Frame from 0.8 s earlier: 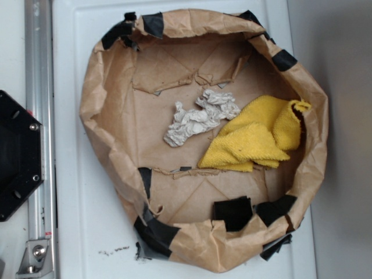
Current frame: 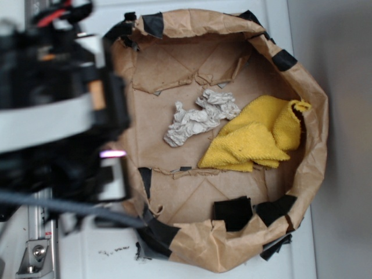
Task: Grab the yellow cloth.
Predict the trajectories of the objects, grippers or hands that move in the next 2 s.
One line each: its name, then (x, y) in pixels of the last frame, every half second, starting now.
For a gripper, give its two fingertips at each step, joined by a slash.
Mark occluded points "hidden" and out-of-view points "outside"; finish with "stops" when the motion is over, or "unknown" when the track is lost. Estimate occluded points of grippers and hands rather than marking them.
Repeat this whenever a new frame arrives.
yellow cloth: (257, 135) (257, 135) (252, 129) (246, 121) (243, 116)
crumpled white paper: (200, 117) (200, 117) (196, 114) (190, 109) (187, 107)
black robot gripper: (113, 154)/(113, 102) (242, 155)/(232, 109) (264, 146)/(254, 111) (260, 135)/(252, 111) (257, 128)/(251, 112)

